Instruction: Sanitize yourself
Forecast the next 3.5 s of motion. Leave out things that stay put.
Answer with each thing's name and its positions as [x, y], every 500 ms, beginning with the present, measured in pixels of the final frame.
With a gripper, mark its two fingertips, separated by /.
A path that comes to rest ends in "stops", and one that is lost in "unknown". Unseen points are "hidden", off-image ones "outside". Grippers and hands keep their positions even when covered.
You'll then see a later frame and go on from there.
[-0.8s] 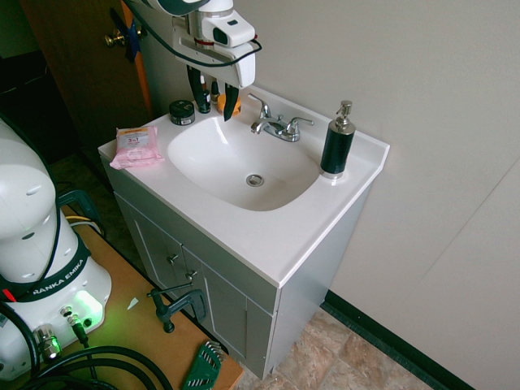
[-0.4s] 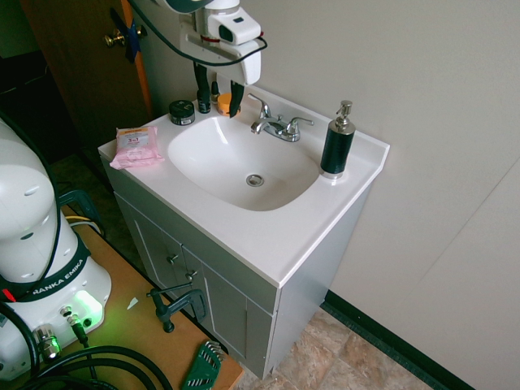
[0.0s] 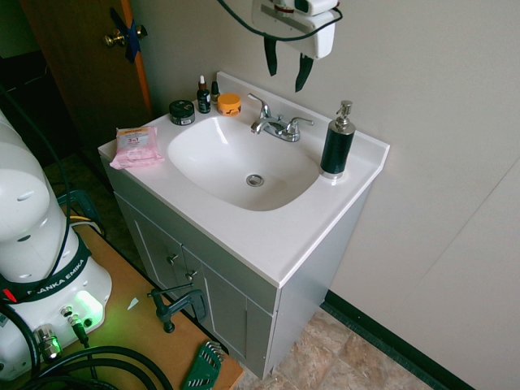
gripper: [293, 91]/[269, 76] [336, 86]/[316, 70] [349, 94]/[337, 83] [347, 94]/[344, 91] [351, 99]/[351, 99] [346, 103]/[346, 103] [295, 99]/[295, 99] [263, 113]/[262, 112]

